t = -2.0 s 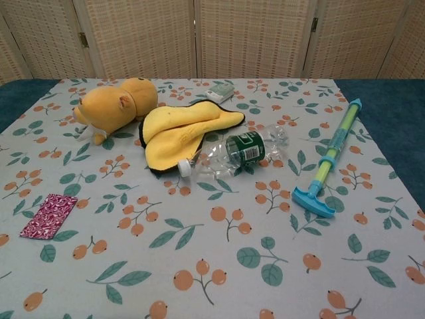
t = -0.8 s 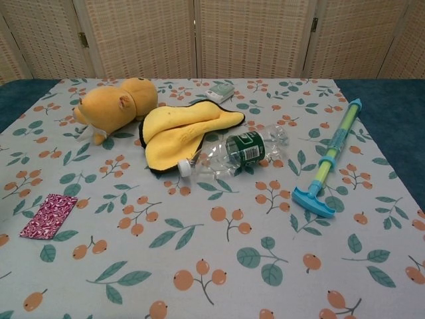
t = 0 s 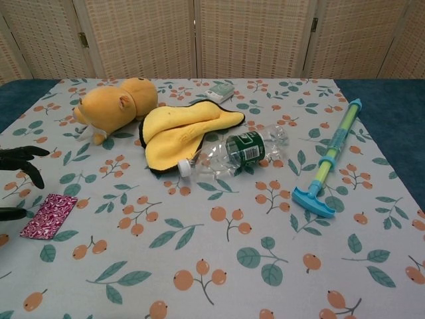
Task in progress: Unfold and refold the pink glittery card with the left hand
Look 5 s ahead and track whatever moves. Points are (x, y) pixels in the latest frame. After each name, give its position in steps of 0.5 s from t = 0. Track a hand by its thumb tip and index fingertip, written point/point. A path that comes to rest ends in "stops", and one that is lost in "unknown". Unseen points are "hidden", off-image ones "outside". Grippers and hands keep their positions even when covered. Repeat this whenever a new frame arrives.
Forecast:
pink patterned card: (48, 217) (48, 217) (43, 216) (35, 215) (35, 215) (30, 215) (16, 215) stops
left robot hand: (25, 213)/(42, 187) (38, 233)/(52, 205) (38, 240)/(49, 212) (25, 235)/(34, 210) (25, 229)/(34, 203) (47, 239)/(55, 212) (29, 235)/(34, 211) (14, 232)/(18, 207) (13, 237)/(17, 213) outside (16, 235)/(19, 211)

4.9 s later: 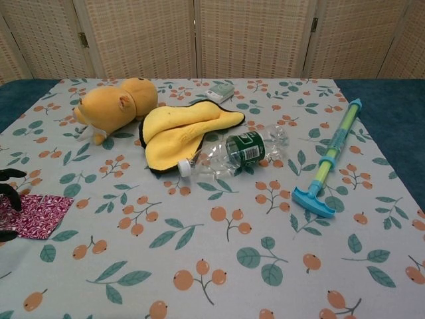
left robot hand: (17, 234)/(19, 210) (15, 239)/(17, 215) outside (6, 241)/(8, 217) (0, 243)/(0, 217) outside (11, 242)/(46, 185) (19, 244)/(52, 191) (25, 242)/(55, 195) (26, 242)/(59, 196) (28, 242)/(61, 197)

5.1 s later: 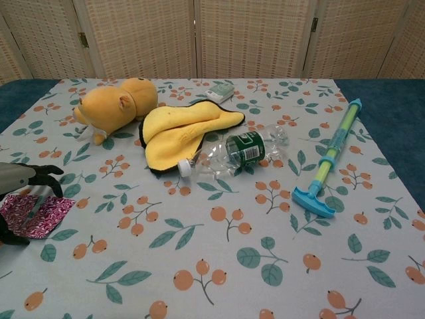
pink patterned card: (47, 218) (40, 213) (18, 199) hidden hidden hidden hidden hidden hidden hidden hidden
left robot hand: (29, 242)/(61, 197) (20, 234)/(51, 192) (0, 219)/(25, 177) outside outside outside outside (0, 238)/(23, 189) (0, 238)/(29, 190) (0, 236)/(31, 194) (0, 232)/(27, 194)

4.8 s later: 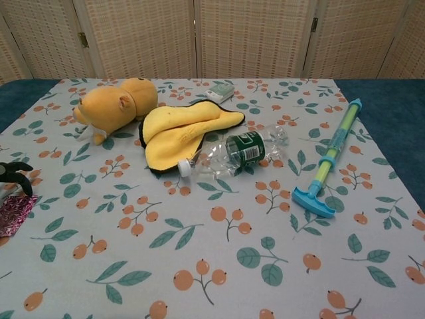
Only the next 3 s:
left robot hand: (0, 235)/(31, 196) (0, 228)/(22, 191) outside outside outside outside outside

